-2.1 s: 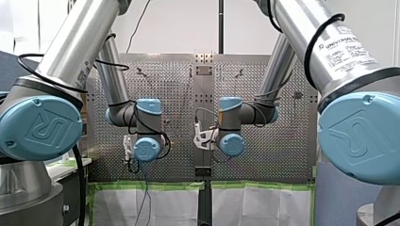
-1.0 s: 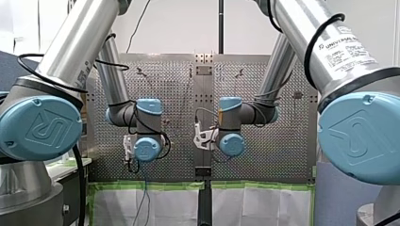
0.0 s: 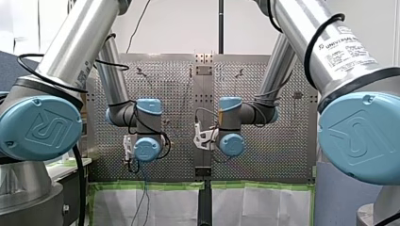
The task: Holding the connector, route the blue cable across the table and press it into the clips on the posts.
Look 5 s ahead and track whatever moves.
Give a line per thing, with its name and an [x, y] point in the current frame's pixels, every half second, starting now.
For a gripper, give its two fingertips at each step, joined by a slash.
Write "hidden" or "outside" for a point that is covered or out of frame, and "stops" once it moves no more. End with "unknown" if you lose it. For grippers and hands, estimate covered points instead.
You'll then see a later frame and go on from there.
thin blue cable with connector: [145, 182] [145, 182] [145, 182] [145, 182] [145, 182] [145, 182] [145, 182] [142, 179] [141, 177] [139, 170] [136, 164]
left gripper: [159, 142]/[162, 142] [159, 142]/[162, 142] [159, 142]/[162, 142] [159, 142]/[162, 142] [159, 142]/[162, 142] [159, 142]/[162, 142] [159, 142]/[162, 142] [154, 140]/[157, 140] [152, 139]/[155, 139] [153, 127]/[156, 127] [154, 111]/[157, 111]
right gripper: [221, 140]/[225, 140] [221, 140]/[225, 140] [221, 140]/[225, 140] [221, 140]/[225, 140] [221, 140]/[225, 140] [221, 140]/[225, 140] [221, 140]/[225, 140] [217, 143]/[221, 143] [216, 142]/[220, 142] [210, 119]/[214, 119] [206, 97]/[210, 97]

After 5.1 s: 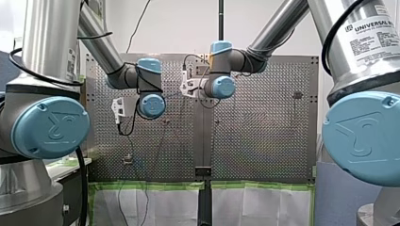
thin blue cable with connector: [135, 162] [132, 157] [129, 153] [127, 153] [124, 153] [125, 152] [127, 151] [123, 149] [121, 148] stops
left gripper: [154, 108]/[157, 108] [151, 94]/[154, 94] [148, 86]/[151, 86] [143, 83]/[146, 83] [138, 82]/[141, 82] [137, 81]/[140, 81] [136, 77]/[140, 77] [135, 76]/[138, 76] [133, 79]/[136, 79] [131, 81]/[134, 81] [129, 83]/[132, 83]
right gripper: [206, 92]/[209, 92] [199, 93]/[202, 93] [188, 89]/[192, 90] [179, 91]/[183, 92] [176, 95]/[180, 95] [173, 87]/[177, 88] [170, 81]/[174, 81] [168, 77]/[172, 78] [169, 70]/[173, 70] [170, 62]/[174, 63] [170, 61]/[174, 62]

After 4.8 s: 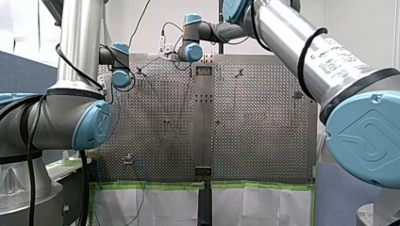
thin blue cable with connector: [119, 145] [121, 147] [127, 149] stops
left gripper: [129, 82]/[132, 82] [129, 83]/[132, 83] [127, 84]/[131, 84] [126, 89]/[129, 89] [127, 88]/[130, 88] [134, 78]/[137, 77] [141, 76]/[143, 76] [146, 77]/[149, 76] stops
right gripper: [171, 57]/[174, 58] [170, 67]/[174, 68] [173, 71]/[176, 71] [173, 72]/[177, 72] [173, 73]/[177, 74] [173, 74]/[177, 75] [174, 76]/[177, 76] stops

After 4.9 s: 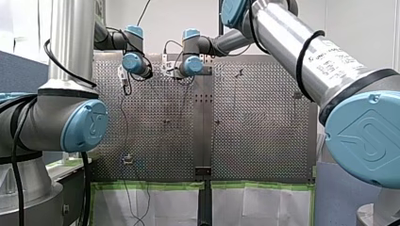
left gripper: [149, 77]/[152, 77] [147, 79]/[149, 78] [146, 89]/[149, 88] [146, 103]/[149, 103] [146, 120]/[148, 120] [148, 127]/[150, 126] [148, 128]/[151, 127] [149, 127]/[151, 127] [149, 127]/[152, 126] [148, 120]/[150, 119] [149, 123]/[152, 122]
right gripper: [174, 77]/[177, 78] [174, 79]/[177, 80] [175, 93]/[178, 94] [176, 107]/[180, 107] [178, 115]/[182, 116] [180, 125]/[184, 125] [184, 126]/[188, 127] [188, 126]/[192, 126] [192, 125]/[196, 125] [197, 122]/[201, 123] [197, 123]/[201, 124]

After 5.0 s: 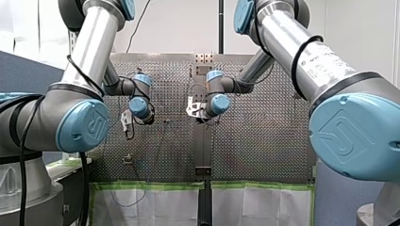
thin blue cable with connector: [125, 144] [126, 145] [126, 146] [126, 146] [127, 146] [127, 146] [127, 146] [127, 146] [127, 146] [129, 140] [134, 130]
left gripper: [149, 123]/[152, 122] [151, 127]/[154, 127] [154, 124]/[157, 124] [160, 118]/[163, 117] [173, 120]/[175, 120] [178, 126]/[180, 125] [180, 128]/[182, 127] [180, 128]/[182, 127] [179, 125]/[181, 125] [178, 115]/[181, 115] [177, 101]/[180, 101]
right gripper: [197, 123]/[201, 124] [198, 126]/[202, 127] [199, 125]/[202, 125] [201, 124]/[205, 124] [203, 124]/[207, 124] [204, 124]/[208, 124] [204, 124]/[208, 125] [204, 124]/[208, 125] [204, 123]/[208, 123] [207, 109]/[211, 110] [212, 92]/[216, 93]

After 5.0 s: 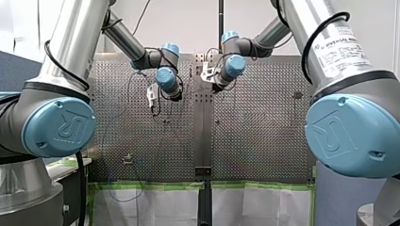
thin blue cable with connector: [134, 130] [139, 122] [141, 117] [141, 117] [143, 116] [145, 115] [147, 114] [149, 115] [150, 115] stops
left gripper: [177, 101]/[180, 101] [178, 82]/[181, 82] [179, 72]/[181, 71] [179, 78]/[181, 77] [179, 83]/[182, 82] [179, 85]/[182, 85] [178, 86]/[181, 85] [177, 84]/[180, 83] [179, 76]/[181, 75] [186, 67]/[189, 67] [195, 65]/[198, 64]
right gripper: [212, 92]/[216, 93] [212, 73]/[216, 74] [211, 74]/[215, 74] [214, 77]/[217, 78] [218, 78]/[222, 79] [221, 79]/[224, 79] [221, 79]/[225, 79] [221, 79]/[225, 79] [222, 79]/[226, 79] stops

